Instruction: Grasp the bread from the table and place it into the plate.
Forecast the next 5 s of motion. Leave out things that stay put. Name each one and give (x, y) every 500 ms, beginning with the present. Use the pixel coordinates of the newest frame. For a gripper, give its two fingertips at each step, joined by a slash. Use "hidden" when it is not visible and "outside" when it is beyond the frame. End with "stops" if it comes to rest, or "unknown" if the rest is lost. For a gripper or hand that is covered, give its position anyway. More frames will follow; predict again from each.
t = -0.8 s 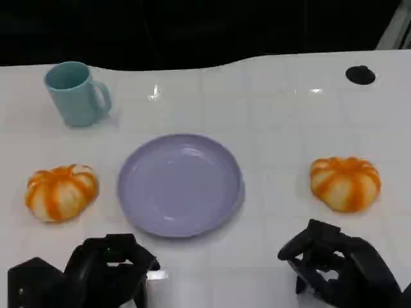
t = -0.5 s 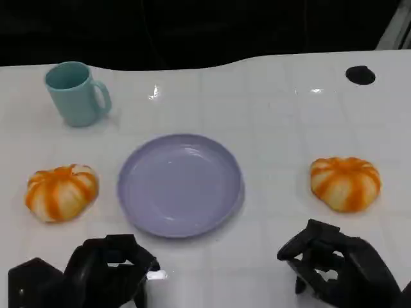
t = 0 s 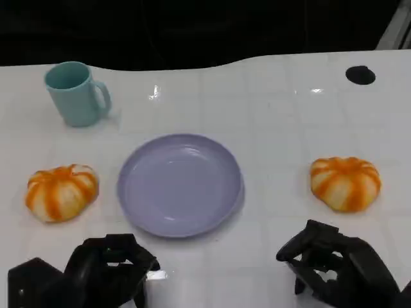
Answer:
orange striped bread roll: (345, 184) (345, 184) (345, 184) (345, 184) (345, 184) (345, 184) (345, 182) (345, 180) (345, 180) (333, 179) (295, 170)
left gripper: (142, 307)/(158, 268) (142, 307)/(158, 268) (142, 307)/(158, 269) (142, 307)/(159, 270) (142, 307)/(159, 271) (142, 307)/(159, 273) (142, 307)/(160, 275) (142, 307)/(160, 274) (142, 307)/(160, 275) stops
right gripper: (297, 293)/(278, 257) (296, 284)/(279, 248) (309, 266)/(295, 219) (323, 248)/(311, 190) (336, 230)/(326, 160) (336, 220)/(326, 153) (335, 214)/(327, 154) (336, 209)/(331, 159) (335, 205)/(330, 165) (324, 206)/(319, 170) (289, 198)/(283, 163)

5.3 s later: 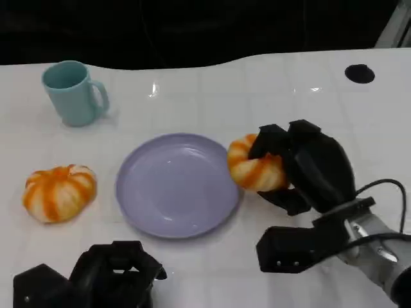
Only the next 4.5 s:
orange striped bread roll: (261, 163) (214, 165) (190, 170) (178, 176) (179, 184) stops
right gripper: (258, 192)/(250, 157) (215, 193)/(202, 159) (196, 195)/(177, 155) (187, 197)/(163, 145) (187, 202)/(165, 140) (205, 210)/(187, 158) (246, 231)/(231, 204) (288, 252)/(274, 250) (293, 269)/(278, 253) (299, 286)/(282, 257)

